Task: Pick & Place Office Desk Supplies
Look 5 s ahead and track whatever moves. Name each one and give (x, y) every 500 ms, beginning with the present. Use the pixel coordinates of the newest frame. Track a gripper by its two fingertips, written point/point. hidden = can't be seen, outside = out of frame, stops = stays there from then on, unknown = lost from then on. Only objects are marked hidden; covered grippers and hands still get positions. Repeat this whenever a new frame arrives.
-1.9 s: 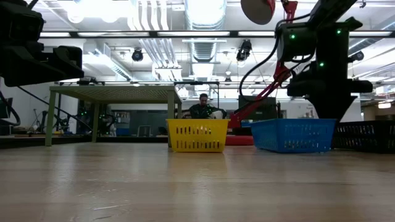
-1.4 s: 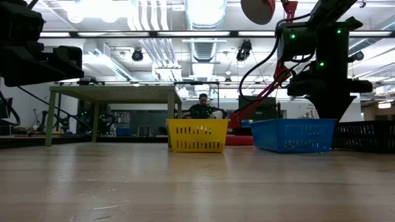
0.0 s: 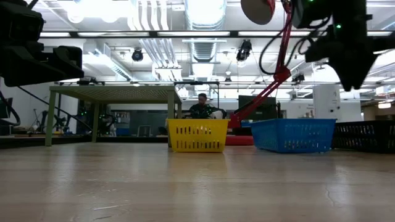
robot's right gripper: (346, 92)/(354, 90) (372, 106)/(383, 105) (364, 104)/(373, 103) (363, 109)/(369, 107) (355, 117)/(360, 115) (356, 124)/(362, 122) (362, 131)/(367, 128) (364, 132)/(367, 130) (364, 131)/(366, 131) (363, 128)/(364, 127) (345, 109)/(346, 109)

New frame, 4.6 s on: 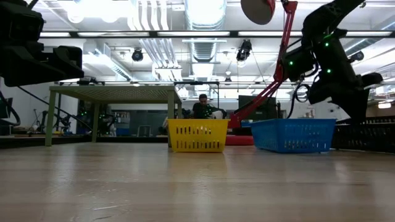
black plastic basket: (370, 134) (366, 129) (361, 124) (354, 115) (347, 104) (330, 93) (277, 77) (234, 67) (206, 62) (182, 55) (164, 62)
robot's right gripper: (361, 124)/(363, 124) (344, 107)/(344, 107) (344, 107)/(344, 107) (343, 106)/(343, 106) (344, 103)/(344, 103) (322, 78)/(323, 78) (274, 72)/(274, 72) (246, 70)/(247, 70) (223, 65)/(223, 65) (204, 57)/(204, 57) (188, 60)/(188, 61)

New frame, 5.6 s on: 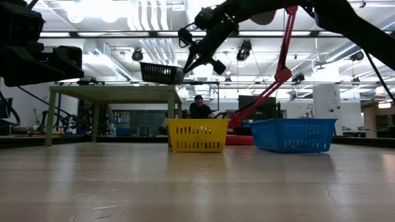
robot's right gripper: (183, 71)/(183, 71) (182, 73)/(182, 73) (182, 73)/(182, 74) (183, 74)/(183, 75) (181, 72)/(185, 76) (185, 72)/(189, 75) (191, 62)/(195, 65) (181, 43)/(184, 46) (178, 27)/(182, 30) (180, 7)/(184, 9) (220, 10)/(224, 13)

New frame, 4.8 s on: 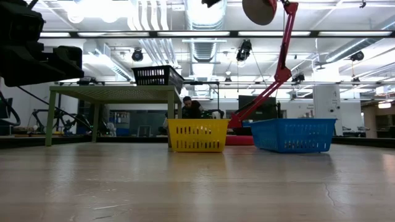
blue plastic basket: (292, 135) (292, 135) (292, 135) (292, 135) (292, 135) (294, 135) (296, 135) (295, 135) (295, 135) (295, 132) (282, 109)
robot's right gripper: (202, 3)/(206, 5) (248, 26)/(251, 30) (301, 68)/(295, 73) (312, 108)/(302, 108) (313, 130)/(303, 127) (316, 149)/(308, 143) (306, 132)/(299, 128) (315, 135)/(304, 132) (312, 133)/(306, 131) (307, 131)/(307, 131) (289, 102)/(289, 102)

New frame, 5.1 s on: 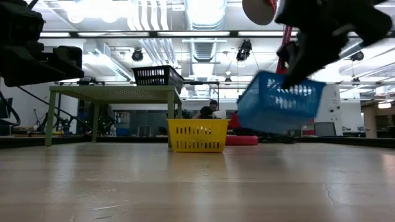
blue plastic basket: (279, 103) (259, 78) (236, 69) (193, 57) (154, 67) (135, 92) (117, 118) (108, 130) (106, 133) stops
robot's right gripper: (284, 92)/(284, 92) (263, 58)/(263, 58) (239, 56)/(238, 56) (196, 32)/(196, 32) (126, 45)/(126, 46) (89, 79)/(89, 80) (90, 103)/(90, 103) (97, 118)/(97, 118) (97, 118)/(97, 118) (82, 111)/(91, 109) (57, 13)/(69, 20)

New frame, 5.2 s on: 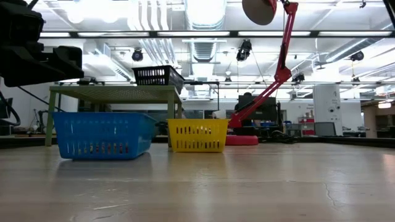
robot's left gripper: (82, 76)/(64, 79) (82, 78)/(64, 80) (82, 78)/(64, 80) (82, 78)/(64, 81) (82, 81)/(63, 84) (81, 81)/(62, 84) (86, 82)/(69, 85) (88, 80)/(73, 89) (88, 79)/(73, 89) (107, 56)/(100, 55) (127, 60)/(121, 55)
robot's right gripper: outside outside outside (334, 8)/(321, 14) outside/(356, 1) (358, 6)/(345, 10) stops

